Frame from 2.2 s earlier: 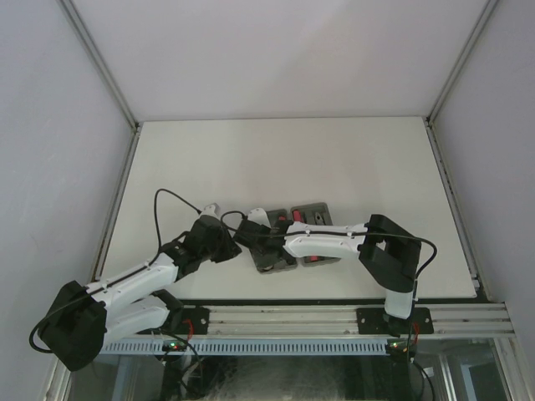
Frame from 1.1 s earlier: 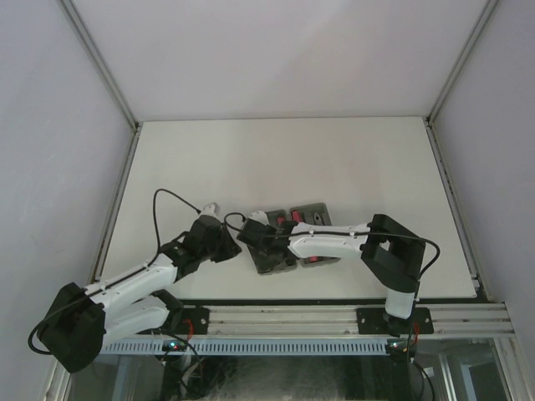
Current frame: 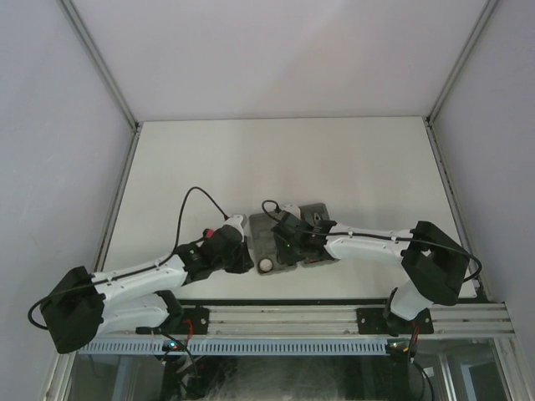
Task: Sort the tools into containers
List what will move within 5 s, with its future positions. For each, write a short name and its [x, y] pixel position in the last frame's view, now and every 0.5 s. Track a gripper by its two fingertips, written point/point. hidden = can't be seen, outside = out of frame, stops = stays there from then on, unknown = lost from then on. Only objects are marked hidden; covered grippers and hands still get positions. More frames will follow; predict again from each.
robot's right gripper: [279, 259]/[284, 258] [278, 259]/[283, 258] [278, 259]/[283, 258] [278, 258]/[283, 258] [277, 259]/[281, 259] [273, 259]/[276, 259] [272, 261]/[274, 260] [273, 262]/[274, 262] stops

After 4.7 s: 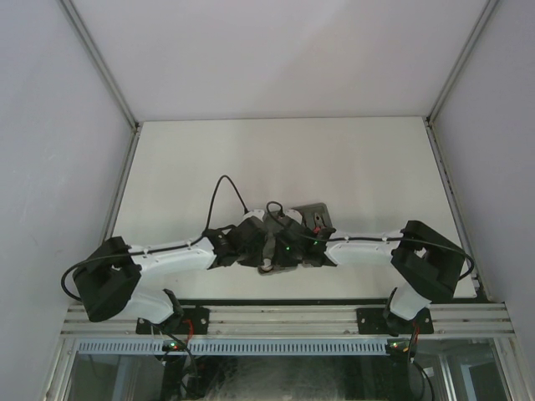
robot's left gripper: [261, 264]/[261, 264] [262, 264]/[262, 264] [265, 258]/[265, 258] [256, 258]/[259, 259] [240, 238]/[248, 238] [200, 236]/[212, 231] [192, 241]/[208, 233] [193, 233]/[209, 225] [194, 233]/[206, 227] [193, 236]/[203, 232] [187, 222]/[199, 216]
robot's right gripper: [273, 264]/[274, 264] [274, 265]/[275, 265] [276, 261]/[277, 261] [282, 256]/[286, 256] [285, 254]/[292, 253] [294, 257]/[303, 256] [296, 258]/[306, 257] [296, 259]/[306, 258] [295, 261]/[305, 259] [295, 260]/[305, 259] [266, 243]/[280, 234]

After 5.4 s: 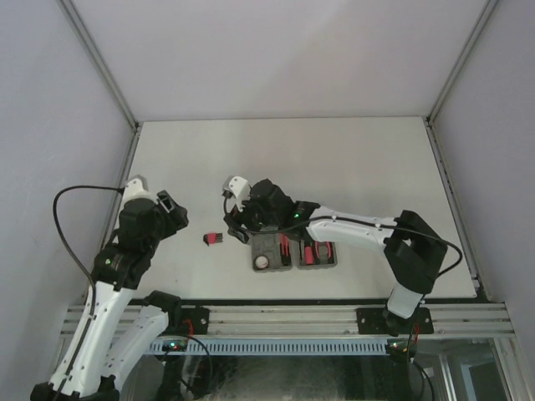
red and black hex key set: [212, 238] [212, 238] [212, 238] hidden hidden hidden hidden hidden [219, 257] [220, 261] hidden
robot's left gripper: [166, 218]/[184, 209] [149, 225]/[165, 214] [146, 222]/[161, 210] stops
robot's right gripper: [230, 230]/[242, 212] [217, 229]/[222, 210] [215, 237]/[216, 218] [214, 244]/[214, 226] [212, 244]/[212, 231] [210, 244]/[210, 235] [214, 242]/[214, 234] [220, 245]/[221, 237] [215, 230]/[216, 223] [229, 219]/[231, 210] [215, 260]/[213, 241]

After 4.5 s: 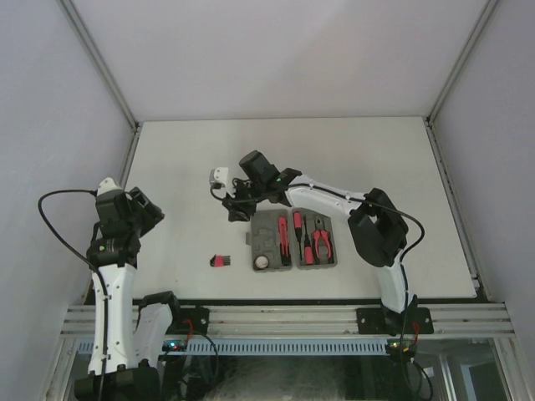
robot's right gripper: [229, 220]/[230, 210] [215, 262]/[213, 243] [221, 268]/[219, 251] [220, 265]/[218, 252] [219, 262]/[218, 254] [219, 260]/[219, 253] [218, 265]/[218, 250] [219, 268]/[219, 254] [218, 263]/[218, 254] [221, 262]/[221, 255] [226, 262]/[228, 251]

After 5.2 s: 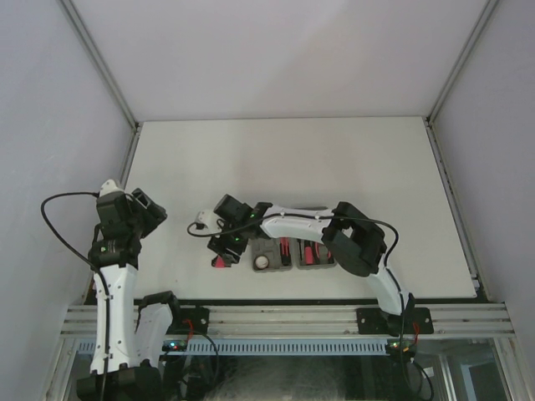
robot's left gripper: [147, 222]/[162, 209] [153, 223]/[166, 210] [153, 224]/[167, 212] [175, 233]/[187, 221] [192, 243]/[203, 232] [186, 244]/[194, 232] [191, 244]/[199, 232] [205, 253]/[214, 242] [214, 253]/[222, 243] [219, 254]/[225, 246] [221, 254]/[222, 253]

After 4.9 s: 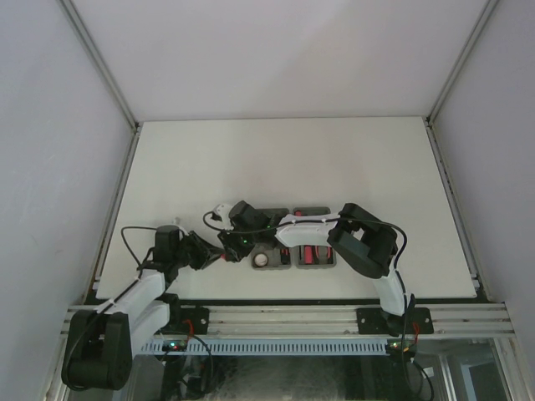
red and black hex key set: [229, 256] [226, 251] [225, 244] [235, 230] [242, 225] [242, 225] [237, 230] [234, 232] [235, 230] [237, 229] [252, 221]
robot's left gripper: [221, 255]/[223, 252] [222, 252]/[222, 252] [215, 237]/[215, 237] [228, 224]/[228, 224] [246, 214]/[246, 214] [234, 219]/[234, 219] [228, 228]/[228, 228] [227, 228]/[227, 228] [227, 228]/[227, 228] [229, 231]/[237, 218] [207, 223]/[221, 208]
robot's right gripper: [228, 258]/[232, 253] [228, 258]/[235, 250] [236, 243]/[248, 230] [272, 240]/[287, 230] [278, 238]/[293, 227] [254, 240]/[262, 224] [235, 240]/[238, 225] [231, 235]/[232, 230] [235, 231]/[235, 229] [237, 230]/[238, 229] [251, 221]/[252, 220]

